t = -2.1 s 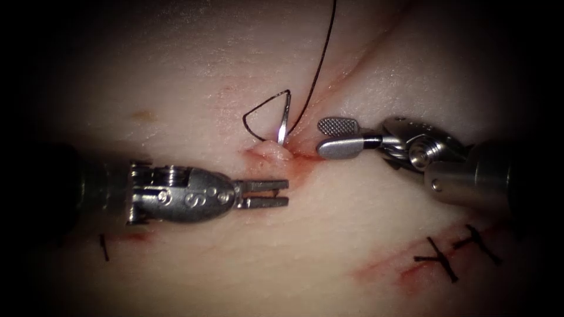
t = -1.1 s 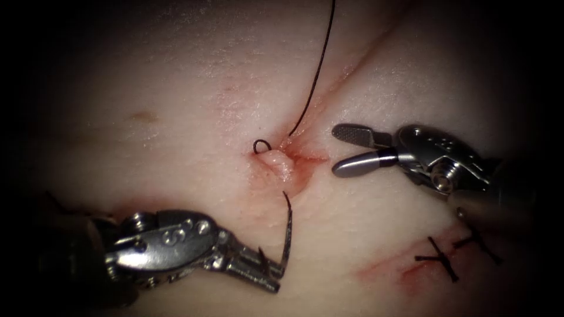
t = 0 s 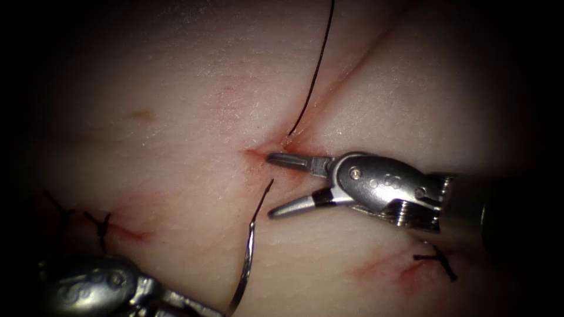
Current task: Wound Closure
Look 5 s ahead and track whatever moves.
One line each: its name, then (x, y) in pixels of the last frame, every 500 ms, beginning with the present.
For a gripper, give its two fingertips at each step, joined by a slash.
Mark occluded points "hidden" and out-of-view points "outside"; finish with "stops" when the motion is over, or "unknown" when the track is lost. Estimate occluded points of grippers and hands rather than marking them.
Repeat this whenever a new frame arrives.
curved metal suture needle: (242, 273) (241, 271) (238, 261) (230, 244) (224, 229) (222, 230) (219, 208) (198, 182) (157, 155) (126, 132) (122, 133)
black suture thread: (306, 106) (301, 104) (298, 102) (298, 104) (295, 101) (293, 105) (279, 121) (265, 136) (245, 138) (228, 130) (225, 131)
left gripper: (225, 316)/(215, 316) (219, 316)/(209, 316) (217, 311)/(209, 316) (208, 297)/(200, 316) (199, 288)/(194, 312) (197, 294)/(190, 313) (201, 269)/(198, 293) (187, 238)/(186, 262) (149, 204)/(149, 227) (117, 178)/(119, 201) (113, 180)/(116, 203)
right gripper: (267, 158)/(269, 215) (266, 162)/(266, 214) (269, 167)/(265, 216) (273, 169)/(269, 213) (271, 161)/(270, 214) (259, 163)/(258, 210) (255, 192)/(254, 212) (229, 221)/(227, 231) (229, 203)/(226, 233) (264, 164)/(258, 211) (252, 175)/(250, 194)

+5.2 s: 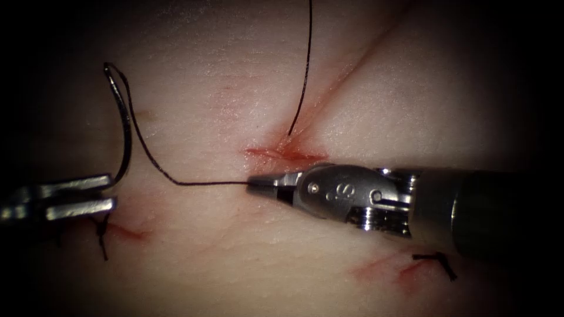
curved metal suture needle: (121, 133) (132, 131) (140, 129) (137, 129) (134, 127) (135, 129) (135, 131) (136, 133) (136, 135) stops
black suture thread: (224, 131) (233, 149) (233, 174) (219, 179) (214, 172) (214, 171) (213, 165) (211, 171) (206, 182) stops
left gripper: (112, 180)/(115, 204) (125, 178)/(128, 201) (134, 176)/(138, 198) (131, 174)/(135, 196) (128, 172)/(132, 193) (129, 174)/(133, 195) (130, 176)/(133, 197) (130, 178)/(134, 199) (130, 179)/(133, 201) stops
right gripper: (248, 180)/(247, 187) (236, 221)/(234, 230) (219, 261)/(215, 291) (238, 231)/(232, 294) (270, 187)/(265, 250) (253, 167)/(247, 224) (247, 185)/(244, 203) (244, 212)/(242, 222) (237, 235)/(236, 246) (286, 203)/(284, 256) (321, 116)/(305, 163)

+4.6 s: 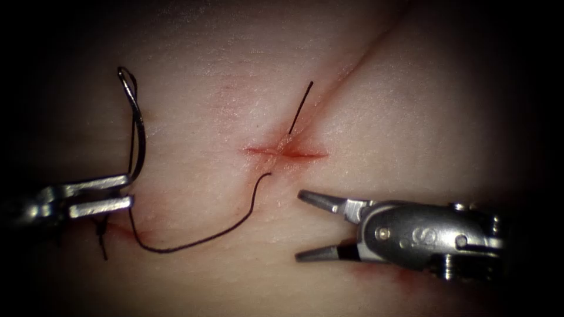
curved metal suture needle: (136, 136) (135, 138) (134, 137) (132, 137) (130, 137) (125, 140) (135, 160) (143, 176) stops
black suture thread: (202, 182) (202, 181) (201, 180) (201, 181) (202, 183) (194, 179) (172, 164) (154, 152) stops
left gripper: (130, 180)/(132, 202) (129, 183)/(131, 203) (128, 183)/(130, 205) (127, 184)/(130, 205) (124, 184)/(127, 205) (112, 173)/(116, 203) (92, 126)/(111, 199) (76, 82)/(101, 180) (80, 50)/(84, 109) (100, 26)/(96, 78) (107, 34)/(94, 87)
right gripper: (299, 194)/(296, 257) (326, 97)/(308, 140) (309, 85)/(288, 119) (292, 102)/(288, 109) (293, 101)/(289, 109) (295, 98)/(289, 110) (306, 98)/(291, 128) (314, 101)/(292, 147) (312, 116)/(291, 163) (313, 122)/(293, 169) (315, 127)/(295, 175)

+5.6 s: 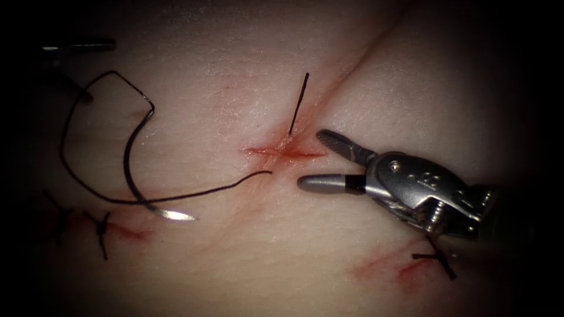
curved metal suture needle: (143, 176) (145, 175) (153, 170) (152, 181) (177, 182) (226, 169) (262, 148) (263, 134) (256, 145) (272, 161) (264, 154)
black suture thread: (152, 150) (152, 148) (149, 141) (141, 145) (152, 152) (179, 151) (204, 140) (216, 121) (226, 107) (230, 94) (234, 102)
left gripper: (115, 44)/(92, 99) (118, 53)/(102, 90) (114, 61)/(107, 77) (97, 69)/(94, 78) (107, 72)/(105, 82) (152, 67)/(150, 78) (189, 57)/(188, 68) (191, 54)/(191, 65) (172, 90)/(174, 101) (174, 109)/(178, 122) (157, 107)/(162, 120)
right gripper: (317, 134)/(298, 182) (316, 135)/(296, 183) (312, 136)/(293, 184) (324, 130)/(304, 182) (261, 125)/(251, 154) (182, 144)/(179, 155) (138, 161)/(136, 172) (117, 139)/(116, 151) (144, 78)/(142, 92) (174, 42)/(168, 59) (193, 43)/(177, 83)

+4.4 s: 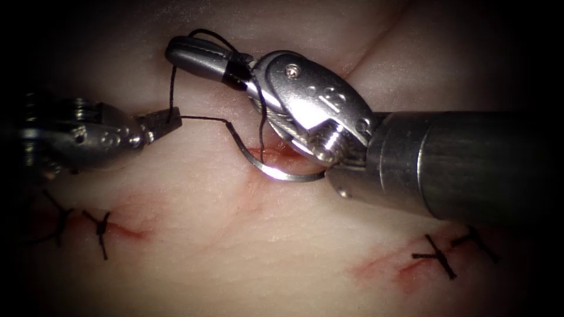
curved metal suture needle: (273, 163) (265, 156) (252, 144) (217, 121) (189, 106) (209, 88) (225, 77) (239, 86) (246, 102) (246, 127) (246, 151)
black suture thread: (229, 92) (233, 101) (234, 107) (224, 105) (223, 103) (238, 110) (242, 118) (251, 120) (262, 125) (261, 142) (261, 160)
left gripper: (178, 110)/(182, 122) (160, 107)/(165, 120) (143, 97)/(149, 111) (133, 54)/(139, 66) (149, 4)/(153, 13) (196, 0)/(200, 0) (220, 0)/(222, 0) (238, 18)/(237, 30) (227, 65)/(227, 77) (221, 120)/(221, 132) (216, 175)/(215, 188)
right gripper: (170, 41)/(167, 54) (189, 42)/(175, 78) (204, 48)/(183, 103) (201, 74)/(185, 131) (190, 113)/(182, 161) (189, 139)/(187, 176) (175, 158)/(177, 187) (178, 157)/(182, 186) (193, 126)/(207, 190) (204, 124)/(212, 188) (216, 122)/(218, 186)

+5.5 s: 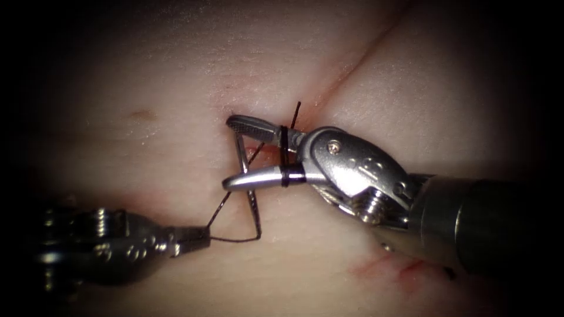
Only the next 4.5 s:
curved metal suture needle: (247, 176) (283, 169) (301, 164) (312, 158) (308, 143) (309, 130) (324, 127) (332, 127) (330, 129) (295, 81)
black suture thread: (260, 177) (289, 175) (304, 173) (313, 170) (312, 169) (308, 167) (303, 163) (299, 161) (298, 161) (282, 138)
left gripper: (210, 230)/(210, 243) (263, 235)/(262, 247) (282, 230)/(281, 242) (290, 220)/(290, 232) (287, 208)/(286, 218) (284, 198)/(282, 208) (283, 195)/(281, 206) (281, 193)/(279, 204) (278, 192)/(275, 203) (238, 136)/(235, 146)
right gripper: (227, 121)/(223, 184) (257, 102)/(244, 158) (285, 101)/(268, 150) (310, 102)/(290, 146) (308, 111)/(285, 155) (300, 119)/(275, 161) (292, 109)/(269, 142) (284, 105)/(268, 127) (277, 110)/(273, 116) (269, 125)/(266, 132)

